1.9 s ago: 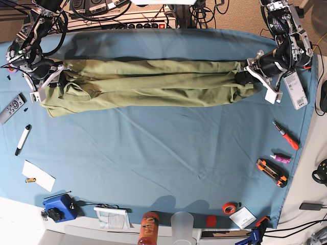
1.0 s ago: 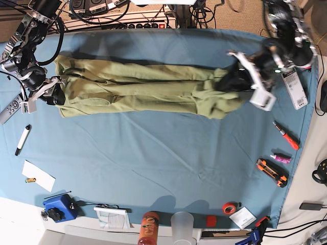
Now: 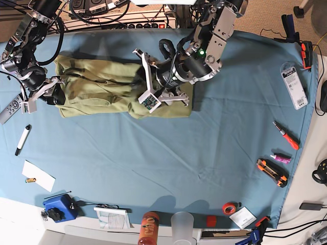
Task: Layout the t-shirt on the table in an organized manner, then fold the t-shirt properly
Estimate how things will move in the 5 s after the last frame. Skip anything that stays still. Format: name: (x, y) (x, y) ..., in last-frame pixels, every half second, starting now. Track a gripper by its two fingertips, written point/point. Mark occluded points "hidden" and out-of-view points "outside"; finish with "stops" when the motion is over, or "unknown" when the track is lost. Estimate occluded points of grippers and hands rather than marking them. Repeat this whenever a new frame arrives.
olive green t-shirt: (124, 88) (124, 88) (125, 88) (125, 88) (125, 88) (125, 88) (124, 88) (123, 88) (123, 88) (124, 89) (106, 96)
robot's left gripper: (143, 99)/(132, 89) (160, 117)/(146, 108) (150, 101)/(139, 93) (106, 84)/(97, 71) (132, 97)/(131, 97) (130, 89)/(129, 89) (151, 113)/(150, 112) (178, 110)/(178, 110) (176, 109)/(176, 109) (176, 110)/(175, 109) (177, 100)/(177, 100)
robot's right gripper: (66, 98)/(59, 99) (66, 98)/(59, 99) (66, 99)/(59, 99) (66, 100)/(59, 101) (66, 100)/(59, 101) (66, 100)/(59, 101) (70, 104)/(64, 105) (48, 95)/(37, 95) (61, 80)/(53, 78) (89, 86)/(82, 85) (64, 99)/(62, 98)

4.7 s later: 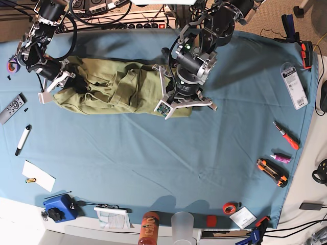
olive green t-shirt: (125, 89) (92, 101) (106, 102) (116, 103) (116, 103) (116, 102) (118, 99) (124, 97) (127, 95) (124, 95) (121, 95)
robot's left gripper: (176, 110)/(175, 109) (179, 98)/(178, 97) (213, 99)/(212, 99) (230, 100)/(230, 100) (230, 100)/(229, 100) (230, 100)/(229, 100) (230, 100)/(229, 100) (214, 103)/(213, 103) (177, 115)/(176, 115) (162, 103)/(153, 96) (152, 90)/(137, 85)
robot's right gripper: (89, 85)/(87, 84) (51, 113)/(49, 113) (72, 112)/(70, 113) (116, 103)/(114, 105) (125, 96)/(116, 104) (127, 107)/(117, 115) (83, 129)/(83, 129) (110, 108)/(110, 108) (128, 110)/(128, 111) (124, 129)/(124, 129) (45, 124)/(44, 124)

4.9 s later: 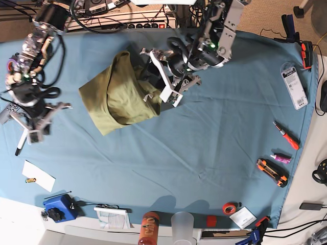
olive green t-shirt: (121, 95) (121, 95) (121, 96) (118, 97) (115, 97) (117, 96) (116, 96) (112, 95) (110, 92) stops
robot's left gripper: (156, 90)/(141, 83) (143, 87)/(129, 85) (145, 91)/(131, 91) (134, 90)/(129, 90) (128, 87)/(126, 87) (141, 89)/(139, 89) (129, 99)/(119, 95) (147, 95)/(126, 90) (131, 85)/(120, 84) (122, 86)/(120, 86) (125, 86)/(116, 85)
robot's right gripper: (51, 128)/(51, 128) (47, 114)/(47, 114) (79, 100)/(78, 100) (85, 97)/(85, 97) (72, 109)/(72, 109) (62, 110)/(62, 110) (62, 108)/(61, 108) (62, 107)/(61, 107) (62, 106)/(61, 106) (66, 111)/(66, 111) (85, 110)/(85, 110)

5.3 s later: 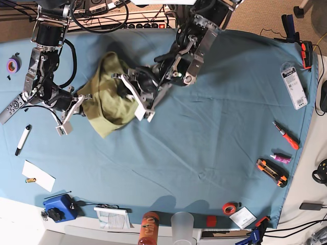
olive green t-shirt: (110, 95) (123, 107) (121, 99) (122, 99) (122, 99) (121, 99) (121, 98) (108, 94) (132, 112) (124, 121) (109, 125)
robot's left gripper: (123, 97)/(119, 97) (124, 128)/(122, 128) (128, 107)/(126, 107) (151, 126)/(137, 121) (153, 119)/(131, 110) (153, 101)/(132, 95) (144, 96)/(140, 96) (128, 94)/(125, 92) (151, 123)/(149, 119) (143, 135)/(142, 131) (113, 152)/(112, 147)
robot's right gripper: (95, 104)/(94, 104) (104, 78)/(104, 78) (101, 80)/(101, 80) (101, 80)/(101, 80) (101, 80)/(101, 80) (101, 81)/(100, 81) (100, 81)/(100, 81) (69, 100)/(69, 100) (62, 99)/(61, 99) stops

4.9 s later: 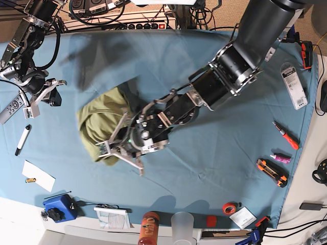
olive green t-shirt: (109, 125) (110, 128) (112, 130) stops
robot's left gripper: (119, 151)/(117, 147) (124, 178)/(117, 166) (168, 199)/(168, 199) (218, 188)/(217, 188) (222, 159)/(221, 159) (245, 126)/(245, 126) (260, 82)/(260, 82) (263, 37)/(262, 37) (259, 2)/(259, 1) outside outside
robot's right gripper: (62, 99)/(62, 99) (63, 101)/(63, 101) (73, 125)/(73, 125) (92, 147)/(92, 147) (108, 139)/(107, 139) (90, 139)/(90, 139) (73, 84)/(73, 85) (72, 30)/(72, 31) (69, 8)/(69, 8) outside outside

